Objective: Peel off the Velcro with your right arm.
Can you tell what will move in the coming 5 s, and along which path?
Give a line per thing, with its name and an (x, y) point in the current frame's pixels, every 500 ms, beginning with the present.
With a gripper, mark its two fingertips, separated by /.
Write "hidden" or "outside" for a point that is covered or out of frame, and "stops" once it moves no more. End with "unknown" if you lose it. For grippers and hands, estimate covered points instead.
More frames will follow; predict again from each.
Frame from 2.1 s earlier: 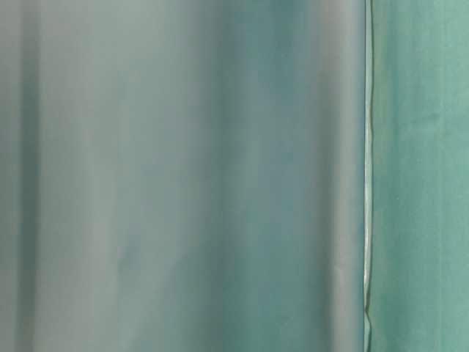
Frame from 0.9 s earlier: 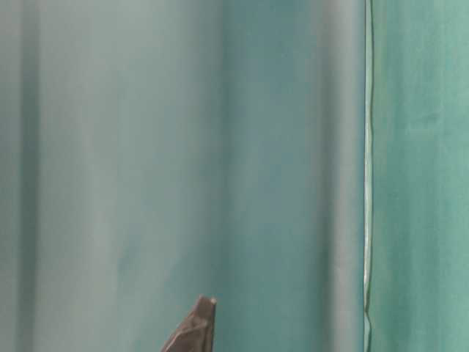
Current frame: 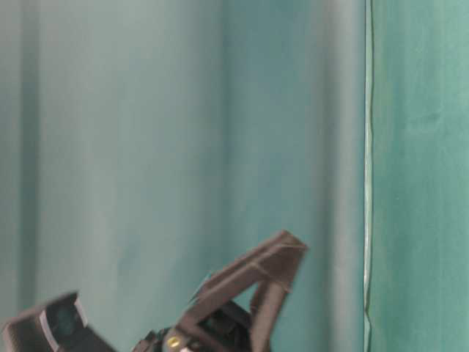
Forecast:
black Velcro strap: hidden hidden hidden hidden hidden hidden (439, 176) (327, 170) (298, 172) (241, 170) (208, 173)
left gripper: (303, 247)/(286, 232) (399, 257)/(366, 241) (468, 257)/(454, 243) (468, 249)/(468, 235) (468, 246)/(468, 237) (468, 243)/(468, 239) (454, 223)/(449, 219) (348, 217)/(344, 211) (322, 218)/(319, 213) (260, 206)/(267, 209) (225, 201)/(237, 210)

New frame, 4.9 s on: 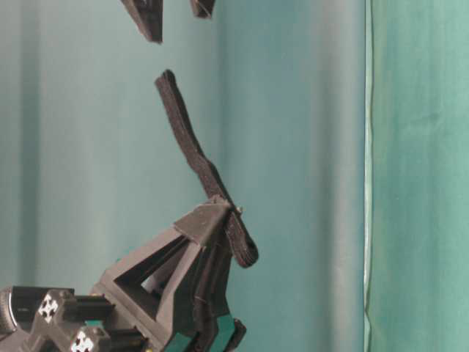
black Velcro strap: (207, 172) (213, 177) (213, 177) (213, 178) (214, 179) (214, 179) (215, 179) (215, 179) (215, 180) (215, 180) (217, 184)
left gripper: (224, 200)/(236, 209) (229, 206)/(243, 214) (229, 207)/(243, 214) (230, 208)/(243, 215) (231, 208)/(244, 215) (231, 208)/(244, 216) (231, 208)/(244, 216) (232, 208)/(245, 216) stops
right gripper: (156, 41)/(203, 16) (163, 65)/(215, 44) (153, 72)/(193, 59) (156, 76)/(190, 68) (167, 82)/(190, 77) (175, 85)/(192, 81) (177, 81)/(194, 78) (177, 78)/(193, 75) (177, 76)/(193, 73) (177, 80)/(193, 77) (178, 89)/(197, 85)

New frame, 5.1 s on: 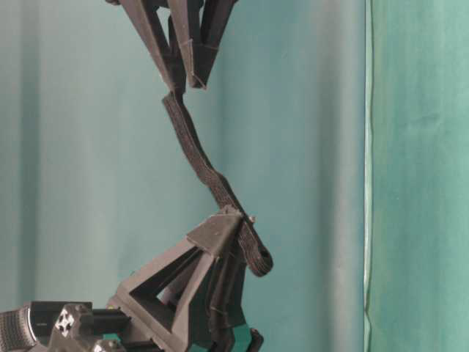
black Velcro strap: (218, 185) (218, 186) (217, 186) (216, 186) (212, 183) (214, 181) (219, 179) (223, 179) (228, 182) (231, 186) (232, 188)
right gripper: (179, 92)/(198, 87) (178, 92)/(191, 90) (182, 95)/(190, 95) (194, 107)/(203, 108) (200, 122)/(209, 123) (216, 137)/(225, 137) (237, 152)/(246, 152) (254, 171)/(263, 171) (266, 191)/(276, 191) (286, 204)/(297, 204) (289, 209)/(300, 208)

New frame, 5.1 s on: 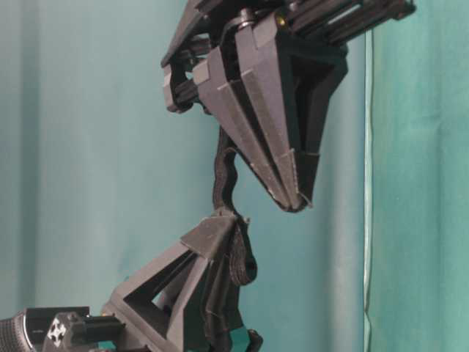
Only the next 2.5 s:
black Velcro strap: (232, 188) (232, 188) (225, 186) (206, 175) (198, 137) (173, 107)
left gripper: (231, 212)/(243, 219) (231, 212)/(243, 219) (228, 210)/(241, 218) (210, 201)/(224, 208) (202, 198)/(213, 203) (224, 210)/(234, 215)
right gripper: (289, 209)/(300, 208) (289, 209)/(300, 208) (288, 208)/(321, 201) (275, 199)/(347, 177) (258, 155)/(334, 125) (247, 122)/(319, 88)

